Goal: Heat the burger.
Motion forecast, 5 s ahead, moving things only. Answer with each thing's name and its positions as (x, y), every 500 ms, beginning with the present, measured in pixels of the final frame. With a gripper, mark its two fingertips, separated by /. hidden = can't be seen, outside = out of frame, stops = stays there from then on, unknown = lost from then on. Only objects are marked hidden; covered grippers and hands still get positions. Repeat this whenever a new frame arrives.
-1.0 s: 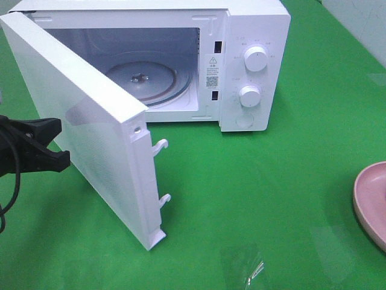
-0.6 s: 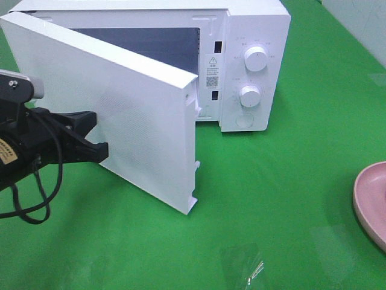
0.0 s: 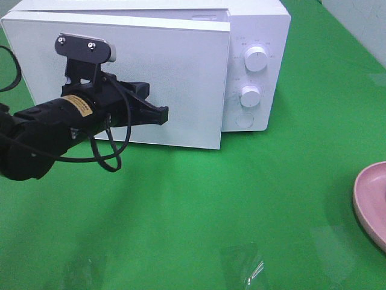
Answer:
black robot gripper: (148, 90)/(167, 115) (162, 74)/(183, 96) (166, 73)/(187, 95) (169, 73)/(191, 94) (144, 83)/(165, 108) (84, 104)/(106, 139) (25, 126)/(47, 170) outside outside outside outside

